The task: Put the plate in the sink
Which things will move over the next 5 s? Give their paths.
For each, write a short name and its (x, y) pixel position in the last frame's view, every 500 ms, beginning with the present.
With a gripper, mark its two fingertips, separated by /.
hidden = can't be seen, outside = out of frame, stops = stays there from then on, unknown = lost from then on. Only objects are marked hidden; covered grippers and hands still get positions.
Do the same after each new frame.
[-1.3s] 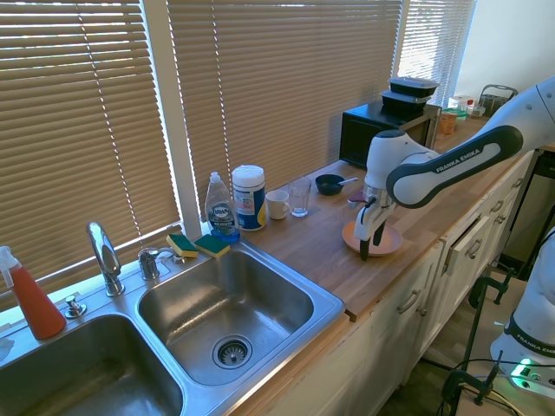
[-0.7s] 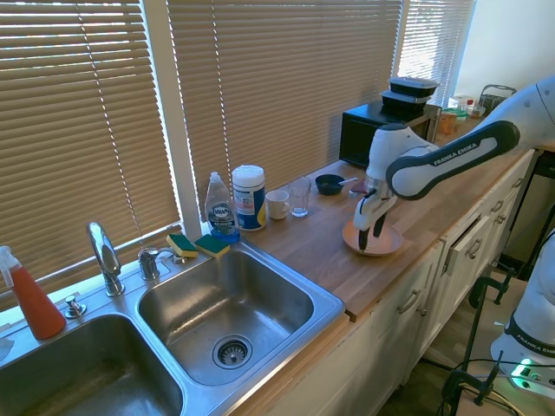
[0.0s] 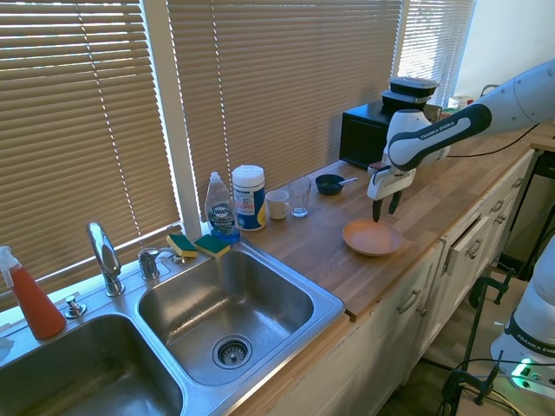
orange plate: (372, 237) (372, 237) (372, 237) (369, 239) (366, 241) (365, 242) (358, 243) (326, 238) (293, 246) (245, 286) (226, 330)
robot gripper: (376, 222)/(390, 214) (375, 230)/(390, 222) (373, 233)/(387, 224) (373, 233)/(382, 226) (373, 233)/(379, 228) (372, 233)/(376, 230) (368, 231)/(371, 228) (339, 226)/(341, 224) (308, 231)/(310, 229) (259, 265)/(262, 263) (238, 304)/(240, 301)

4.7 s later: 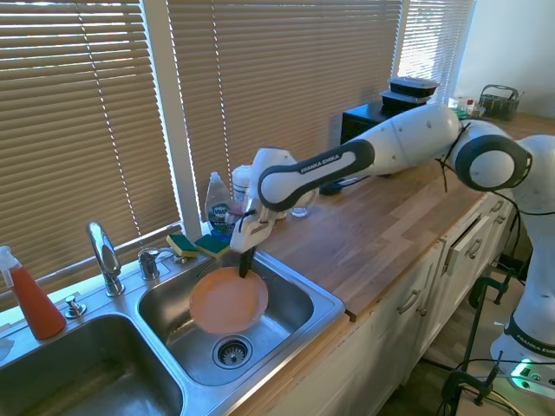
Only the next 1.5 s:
orange plate: (229, 301) (225, 343) (224, 350) (225, 355)
robot gripper: (242, 277)/(245, 275) (236, 315)/(238, 313) (234, 324)/(237, 321) (224, 318)/(232, 310)

